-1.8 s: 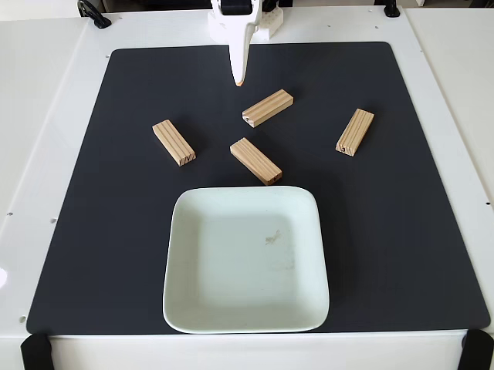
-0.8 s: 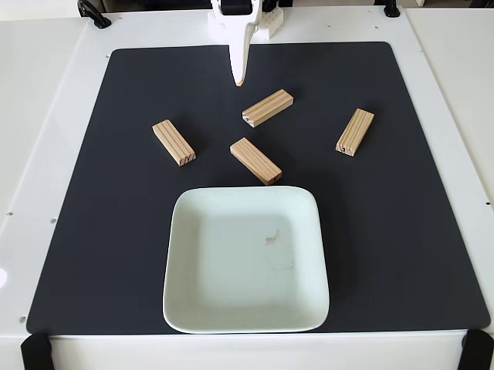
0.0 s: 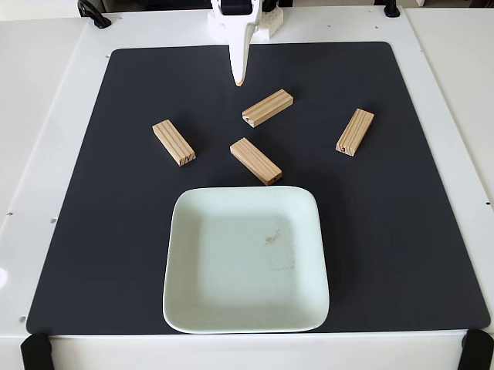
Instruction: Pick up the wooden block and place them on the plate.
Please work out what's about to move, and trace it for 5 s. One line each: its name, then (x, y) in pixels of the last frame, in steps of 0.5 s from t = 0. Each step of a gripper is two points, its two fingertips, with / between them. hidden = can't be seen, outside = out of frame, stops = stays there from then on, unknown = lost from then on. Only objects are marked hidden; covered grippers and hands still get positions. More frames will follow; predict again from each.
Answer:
gripper: (238, 86)/(238, 86) (234, 55)/(234, 55) (193, 28)/(193, 28) (167, 94)/(167, 94) (168, 113)/(162, 115) (176, 119)/(150, 130) (176, 128)/(150, 140) (185, 133)/(161, 146) (183, 139)/(158, 151) (186, 142)/(162, 155) (187, 143)/(177, 148)

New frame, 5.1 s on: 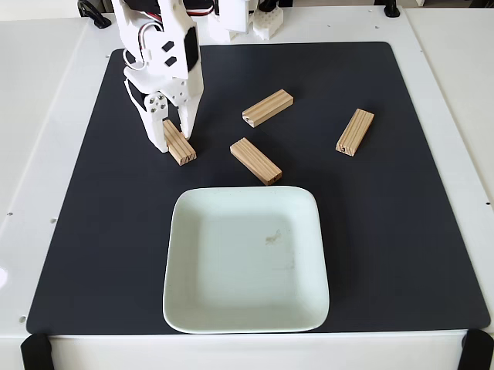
wooden block: (175, 142) (179, 66) (205, 59) (251, 236) (264, 282) (262, 282) (254, 282) (249, 286) stops
gripper: (187, 143)/(177, 148) (204, 25)/(194, 20) (205, 83)/(197, 71) (271, 291)/(270, 295) (266, 288)/(267, 294) (255, 288)/(257, 294) (250, 288)/(252, 294) (250, 283)/(258, 320) (250, 279)/(253, 290) (317, 85)/(317, 85) (291, 68)/(291, 68)

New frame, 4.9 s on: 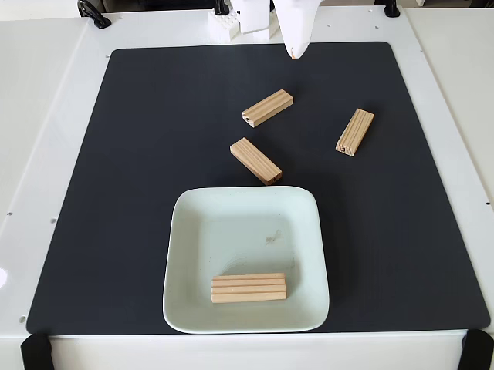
gripper: (293, 59)/(293, 59) (277, 93)/(277, 93) (268, 95)/(268, 95) (263, 96)/(263, 96) (259, 96)/(259, 96) (260, 96)/(260, 96) (258, 92)/(258, 92) (258, 92)/(281, 114) (256, 95)/(282, 121) (257, 102)/(283, 131) (259, 102)/(287, 130)

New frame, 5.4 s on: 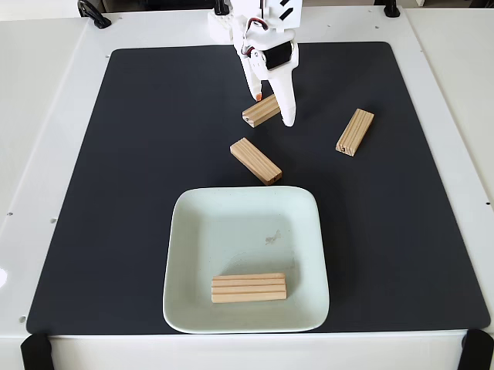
wooden block: (268, 108) (272, 109) (271, 109) (283, 87) (266, 125) (222, 212) (221, 250) (228, 275) (228, 284) (228, 285) (228, 292)
gripper: (262, 102)/(290, 130) (268, 104)/(298, 130) (267, 105)/(274, 111) (280, 101)/(286, 106) (268, 59)/(272, 57) (230, 197)/(227, 201) (235, 269)/(232, 275) (238, 277)/(236, 283) (238, 287)/(236, 293) stops

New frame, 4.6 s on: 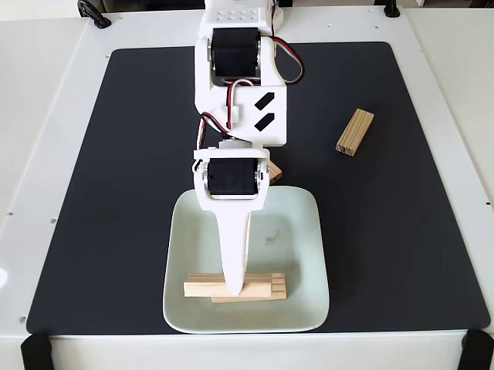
wooden block: (228, 285) (228, 294) (229, 302) stops
gripper: (238, 287)/(236, 293) (238, 287)/(234, 299) (239, 282)/(230, 312) (278, 188)/(278, 188) (315, 87)/(315, 87) (336, 81)/(336, 81) (357, 132)/(357, 132) (352, 116)/(352, 116) (349, 112)/(406, 130) (342, 113)/(399, 133) (339, 115)/(395, 134)

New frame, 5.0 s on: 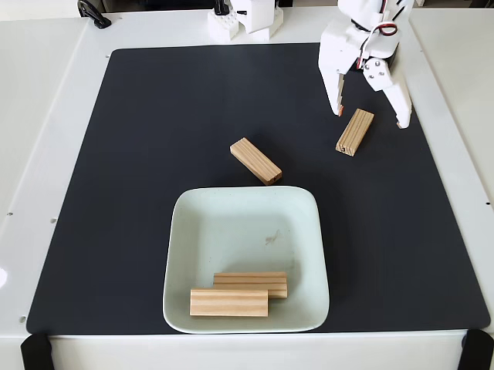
wooden block: (355, 133) (355, 133) (355, 133) (355, 133) (355, 133) (355, 133) (370, 132) (388, 132) (406, 115) (337, 144) (263, 222)
gripper: (339, 115)/(395, 134) (330, 122)/(382, 144) (334, 130)/(388, 150) (339, 132)/(394, 152) (338, 133)/(393, 152) (341, 132)/(396, 150) (340, 133)/(387, 148) (343, 134)/(354, 138) (410, 123)/(425, 123) (321, 132)/(328, 131) (245, 249)/(245, 254)

